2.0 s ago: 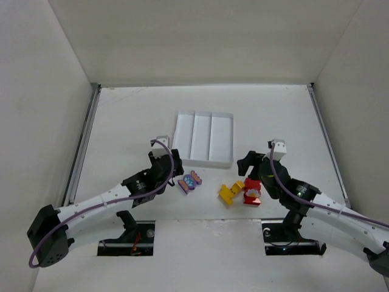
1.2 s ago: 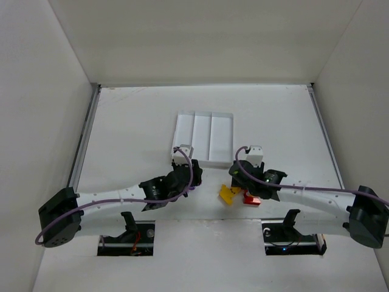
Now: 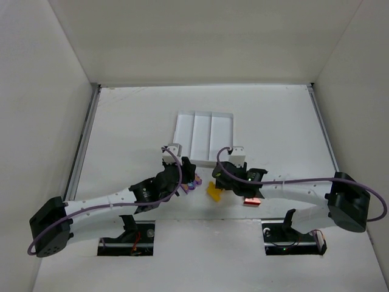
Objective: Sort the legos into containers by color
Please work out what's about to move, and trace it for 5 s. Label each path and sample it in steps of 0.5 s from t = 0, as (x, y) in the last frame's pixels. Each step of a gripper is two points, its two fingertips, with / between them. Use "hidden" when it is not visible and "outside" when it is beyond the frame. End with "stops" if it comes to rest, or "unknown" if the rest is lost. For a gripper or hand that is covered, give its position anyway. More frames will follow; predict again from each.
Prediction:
rounded yellow lego with orange print: hidden (223, 181) hidden hidden (224, 172) hidden (227, 150) (224, 142) stops
small square yellow lego: hidden (219, 186) (216, 184) hidden (219, 178) hidden (226, 155) (223, 148) stops
curved yellow lego brick: (216, 189) (215, 187) (211, 184) (211, 181) (217, 181) (222, 178) (223, 159) (221, 152) stops
rectangular yellow lego brick: (213, 194) (211, 192) (207, 188) (209, 186) (215, 185) (221, 182) (226, 165) (223, 158) stops
robot's left gripper: (185, 164)/(195, 165) (174, 158)/(184, 158) (175, 160)/(185, 160) (175, 160)/(185, 160) (178, 165)/(189, 165) (178, 166)/(190, 167) (207, 169)/(219, 173) (213, 163)/(226, 167) (216, 155)/(228, 158) (214, 155)/(226, 157) (213, 152)/(226, 153)
robot's right gripper: (218, 179)/(233, 179) (215, 178)/(234, 181) (212, 178)/(230, 182) (213, 175)/(222, 178) (216, 170)/(232, 175) (219, 166)/(226, 168) (225, 144)/(231, 147) (224, 137)/(230, 140) (224, 136)/(230, 139) (227, 134)/(232, 137) (224, 136)/(229, 140)

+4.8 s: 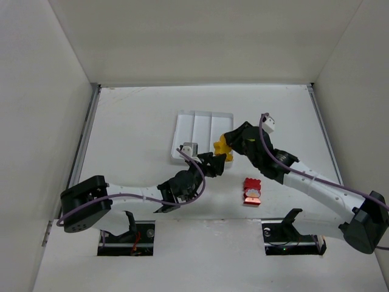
rounded yellow lego with orange print: (227, 139) (223, 142) (219, 144) (217, 144) (220, 148) (218, 156) (225, 147) (221, 135) stops
small square yellow lego: (225, 145) (220, 148) (217, 149) (214, 150) (216, 154) hidden (208, 162) (201, 158) hidden hidden (205, 151)
curved yellow lego brick: (222, 149) (218, 152) (215, 154) (212, 154) (213, 157) hidden (207, 164) (199, 160) (196, 158) (198, 156) (201, 154)
rectangular yellow lego brick: (224, 155) (220, 159) (217, 162) (214, 162) (212, 166) hidden hidden hidden (196, 165) (197, 162) (198, 158)
robot's left gripper: (213, 152)/(225, 154) (214, 151)/(224, 152) (214, 149)/(224, 150) (215, 150)/(222, 150) (215, 152)/(222, 154) (214, 158)/(221, 161) (211, 159)/(218, 162) (200, 157)/(207, 159) (196, 153)/(202, 154) (197, 147)/(201, 146) (204, 146)/(207, 143)
robot's right gripper: (226, 134)/(231, 138) (220, 140)/(225, 144) (218, 141)/(223, 145) (216, 140)/(224, 147) (216, 140)/(228, 147) (217, 148)/(223, 151) (223, 141)/(228, 144) (222, 128)/(227, 131) (220, 122)/(228, 127) (230, 129)/(235, 132) (206, 152)/(214, 154)

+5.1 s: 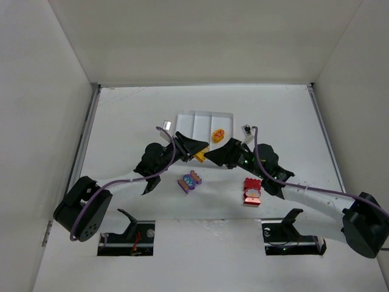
small square yellow lego: (205, 151) (207, 151) (208, 150) (213, 145) (215, 145) (215, 145) (213, 147) stops
curved yellow lego brick: (202, 154) (204, 154) (204, 153) (208, 148) stops
rectangular yellow lego brick: (199, 158) (200, 158) (199, 157) (204, 154) (206, 154) stops
robot's left gripper: (205, 145)/(207, 143) (209, 146)/(211, 143) (208, 146)/(211, 141) (202, 145)/(204, 140) (205, 148)/(208, 145) (206, 148)/(208, 145) (203, 148)/(206, 146) (206, 153)/(208, 151) (207, 151)/(208, 149) stops
robot's right gripper: (205, 154)/(211, 155) (201, 155)/(205, 156) (200, 155)/(202, 156) (206, 153)/(209, 154) (207, 153)/(211, 154) (207, 153)/(211, 154) (214, 147)/(221, 150) (214, 145)/(218, 147) (213, 144)/(214, 147) stops

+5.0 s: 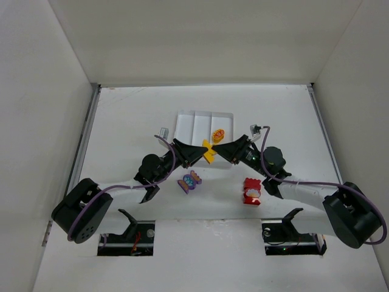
small square yellow lego: (214, 149) (215, 149) (215, 149) (223, 142) (224, 142) (219, 138) (215, 150) (215, 154) hidden hidden hidden
curved yellow lego brick: (209, 148) (210, 148) (210, 149) (207, 153) (202, 148) (199, 148) (204, 151) (212, 156) stops
rectangular yellow lego brick: (207, 156) (208, 156) (208, 157) (205, 161) (201, 156) (198, 157) (202, 160) (209, 164) stops
robot's left gripper: (206, 150)/(207, 148) (206, 150)/(207, 148) (206, 151)/(207, 149) (203, 156)/(204, 153) (198, 151)/(199, 148) (194, 150)/(196, 148) (198, 155)/(200, 153) (209, 157)/(211, 156) stops
robot's right gripper: (213, 146)/(214, 148) (214, 146)/(215, 147) (215, 146)/(216, 147) (223, 139)/(224, 141) (222, 139)/(225, 141) (222, 139)/(227, 141) (220, 133)/(230, 137) (210, 146)/(215, 148) (209, 149)/(212, 150) stops

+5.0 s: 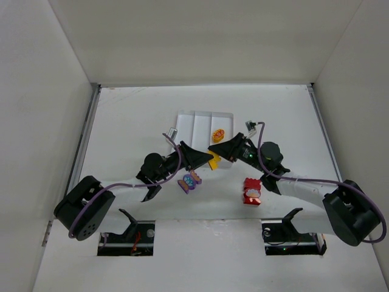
curved yellow lego brick: (215, 156) (216, 156) (220, 143) (223, 138) (221, 147) (221, 148) (222, 147) (221, 146) stops
rectangular yellow lego brick: (211, 162) (213, 162) (210, 162) (208, 162) (207, 162) (219, 150) (225, 141) (226, 136) (226, 130) stops
robot's left gripper: (211, 157)/(213, 155) (211, 157)/(213, 155) (210, 157)/(212, 156) (206, 159)/(209, 157) (204, 159)/(208, 158) (218, 145)/(224, 144) (223, 137)/(230, 138) (220, 129)/(230, 130) (215, 134)/(225, 135) (194, 147)/(205, 148) (192, 152)/(202, 152)
robot's right gripper: (209, 146)/(211, 147) (211, 146)/(212, 147) (220, 136)/(222, 138) (222, 125)/(227, 127) (222, 122)/(231, 127) (242, 129)/(245, 130) (256, 137)/(261, 140) (254, 136)/(264, 142) (255, 148)/(260, 150) (243, 174)/(262, 178) (244, 184)/(264, 187)

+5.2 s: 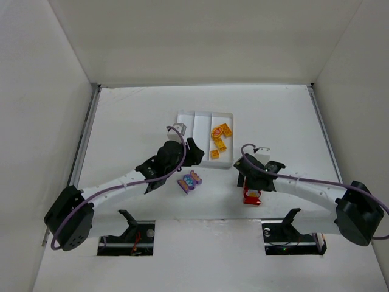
red lego stack with flower print: (252, 192) (249, 192) (241, 189) (234, 169) (225, 162) (219, 162) (216, 161) (214, 161) (212, 160) (210, 157) (199, 144)
robot's left gripper: (193, 152)/(203, 152) (191, 150)/(200, 150) (188, 150)/(197, 150) (197, 162)/(206, 164) (209, 171)/(219, 172) (210, 169)/(221, 170) (206, 166)/(219, 168) (205, 162)/(217, 162) (206, 159)/(213, 158) (204, 158)/(211, 158) (190, 141)/(194, 138)
robot's right gripper: (244, 183)/(262, 185) (240, 184)/(256, 186) (232, 183)/(247, 185) (227, 158)/(241, 160) (216, 155)/(230, 156) (209, 155)/(222, 157) (208, 154)/(221, 156) (205, 153)/(218, 156) (205, 151)/(217, 154) (213, 145)/(227, 151) (216, 156)/(223, 159)

